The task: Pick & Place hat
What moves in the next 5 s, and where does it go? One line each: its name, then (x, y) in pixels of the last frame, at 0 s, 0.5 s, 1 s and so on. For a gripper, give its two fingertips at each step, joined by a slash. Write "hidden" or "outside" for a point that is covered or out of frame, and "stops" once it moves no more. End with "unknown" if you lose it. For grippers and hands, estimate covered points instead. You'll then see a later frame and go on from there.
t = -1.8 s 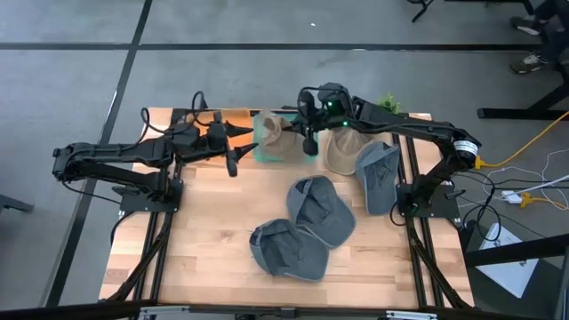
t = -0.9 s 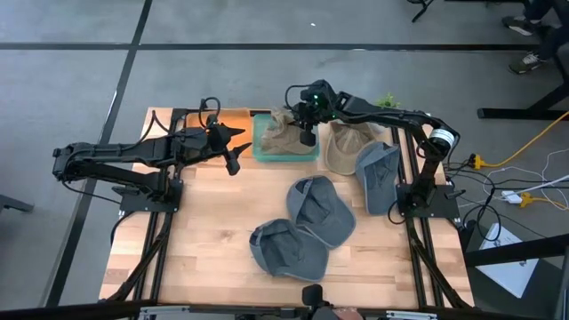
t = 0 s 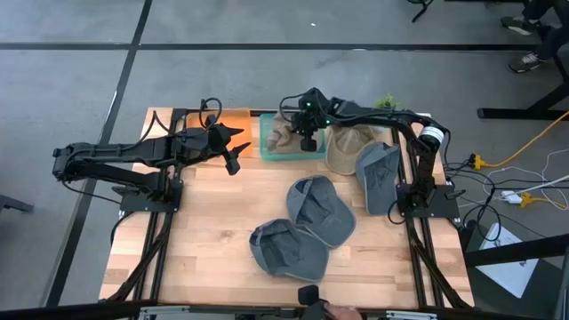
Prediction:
robot's right gripper: (293, 132)/(293, 131) (292, 135)/(293, 130) (295, 135)/(298, 124) (290, 120)/(295, 110) (290, 127)/(292, 124) (286, 137)/(286, 137) (278, 141)/(278, 140) (292, 126)/(293, 125) (316, 139)/(318, 132) (340, 166)/(344, 156) (349, 178)/(352, 168)

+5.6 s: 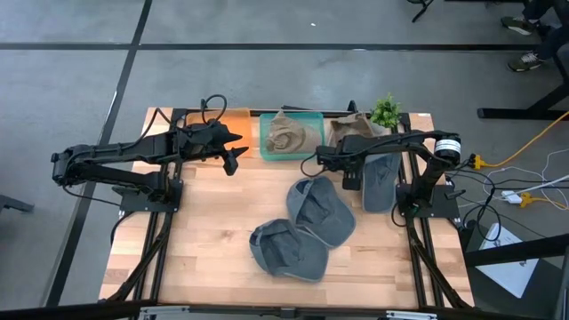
robot's right gripper: (354, 171)/(354, 161) (351, 164)/(351, 154) (350, 164)/(350, 164) (345, 176)/(346, 171) (345, 181)/(344, 167) (356, 177)/(353, 163) (349, 177)/(346, 163) (348, 176)/(346, 163) (341, 173)/(344, 161) (326, 166)/(334, 160) (328, 162)/(337, 157)

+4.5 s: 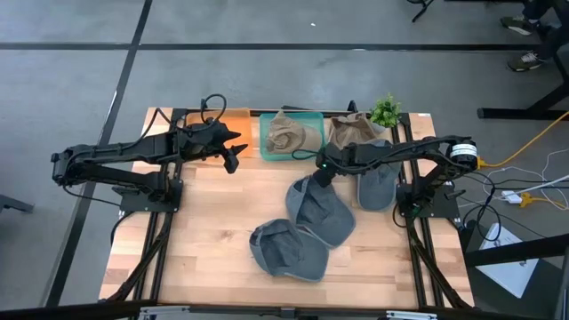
beige cap: (293, 135) (290, 134) (288, 134) (288, 133) (284, 135) (282, 137) stops
beige cap: (354, 143) (353, 143) (352, 143) (352, 142) (341, 140) (322, 129) (302, 116) (284, 107) (279, 113) (278, 123) (278, 124)
teal tray: (293, 136) (290, 136) (288, 135) (288, 135) (284, 137) (282, 137) stops
robot's left gripper: (241, 136)/(247, 145) (241, 136)/(247, 145) (242, 138)/(248, 148) (242, 138)/(248, 148) (242, 138)/(248, 148) (242, 138)/(248, 148) (245, 134)/(251, 144) (245, 117)/(253, 128) (246, 105)/(257, 119) (251, 104)/(260, 117) (262, 109)/(265, 117)
robot's right gripper: (326, 166)/(334, 160) (328, 162)/(337, 157) (324, 161)/(333, 157) (331, 153)/(332, 153) (325, 165)/(326, 165) (327, 161)/(327, 161) (323, 132)/(323, 132) (312, 125)/(312, 125) (310, 127)/(310, 127) (310, 138)/(310, 138) (310, 137)/(310, 137)

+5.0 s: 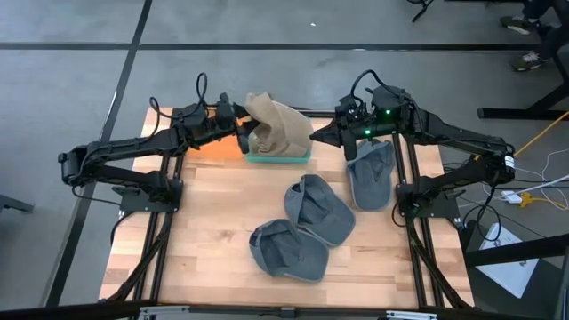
beige cap: (278, 124) (278, 124) (274, 128) (266, 142) (264, 148) (264, 149) (265, 149) (265, 146) (264, 144) (268, 142) (277, 137)
robot's left gripper: (262, 109)/(265, 117) (261, 117)/(261, 117) (246, 147)/(246, 147) (232, 168)/(232, 168) (234, 166)/(234, 166) (249, 149)/(249, 149) (258, 139)/(258, 139) (264, 131)/(264, 131) (265, 127)/(265, 128) (263, 128)/(261, 130) (252, 126)/(246, 134)
robot's right gripper: (310, 137)/(310, 137) (310, 138)/(310, 138) (312, 134)/(312, 134) (309, 144)/(309, 143) (309, 128)/(309, 121) (300, 122)/(302, 110) (279, 138)/(280, 124) (269, 145)/(267, 132) (265, 145)/(264, 135) (264, 139)/(264, 139) (272, 139)/(272, 138)

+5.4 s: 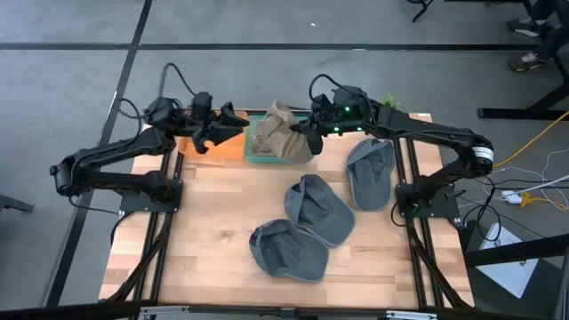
beige cap: (284, 134) (284, 139) (285, 142) (285, 146) (284, 151) (278, 148) (265, 136) (252, 124) (245, 118) (245, 115) (252, 114)
robot's left gripper: (251, 124)/(246, 130) (273, 127)/(273, 129) (281, 131)/(282, 131) (285, 134)/(287, 132) (286, 133)/(286, 133) (281, 138)/(281, 138) (256, 125)/(256, 125) (241, 109)/(241, 110) (237, 104)/(237, 105) (236, 104)/(236, 105) (237, 110)/(236, 111)
robot's right gripper: (292, 127)/(292, 126) (293, 125)/(293, 124) (288, 140)/(288, 139) (287, 144)/(287, 143) (286, 147)/(286, 147) (288, 149)/(289, 144) (288, 147)/(291, 141) (279, 135)/(283, 133) (266, 133)/(268, 134) (261, 121)/(260, 122) (267, 119)/(267, 119)

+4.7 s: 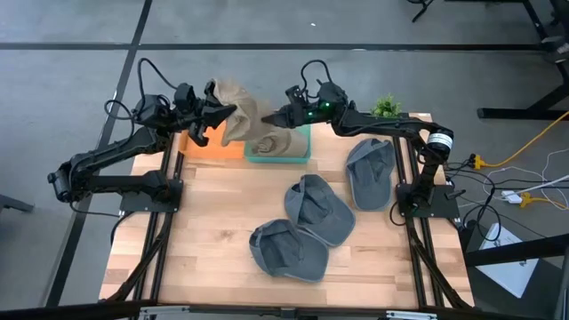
beige cap: (244, 114) (258, 114) (269, 116) (275, 125) (276, 124) (275, 117) (272, 114) (271, 116) (272, 118) (268, 122) (260, 136)
robot's left gripper: (237, 104)/(236, 106) (236, 113)/(235, 114) (240, 121)/(240, 121) (245, 136)/(244, 134) (248, 125)/(248, 122) (250, 117)/(249, 117) (248, 114)/(248, 114) (250, 119)/(246, 119) (251, 123)/(249, 122) stops
robot's right gripper: (262, 120)/(260, 121) (278, 112)/(278, 112) (294, 120)/(294, 120) (300, 129)/(300, 129) (300, 130)/(300, 130) (298, 126)/(298, 126) (296, 125)/(296, 125) (295, 126)/(295, 126) (295, 127)/(295, 126) (295, 126)/(295, 125) (307, 141)/(309, 135)

